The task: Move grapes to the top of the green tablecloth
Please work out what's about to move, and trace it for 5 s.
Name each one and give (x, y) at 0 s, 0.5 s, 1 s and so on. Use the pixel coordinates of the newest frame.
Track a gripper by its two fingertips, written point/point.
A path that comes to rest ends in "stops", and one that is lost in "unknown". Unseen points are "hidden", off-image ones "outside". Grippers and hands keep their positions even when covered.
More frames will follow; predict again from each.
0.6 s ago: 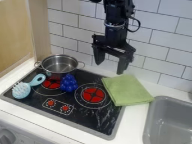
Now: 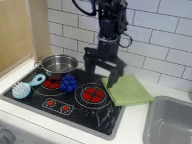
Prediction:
blue toy grapes: (69, 83) (69, 83) (69, 83) (69, 83) (69, 83) (68, 83) (68, 82) (68, 80) (78, 70) (102, 67) (124, 76)
black robot gripper: (89, 77)/(109, 87) (78, 77)/(99, 87) (67, 77)/(88, 86) (55, 78)/(78, 85) (52, 84)/(74, 91) (53, 87)/(73, 94) (56, 87)/(75, 94) (56, 84)/(75, 91) (67, 74)/(87, 79) (91, 72)/(111, 78) (111, 78)/(130, 87)

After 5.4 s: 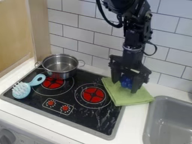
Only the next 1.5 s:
blue toy grapes: (127, 81) (125, 83) (124, 85) (124, 85)
black robot gripper: (115, 83)/(133, 93) (113, 86)/(131, 96) (111, 85)/(130, 95) (109, 78)/(130, 88)

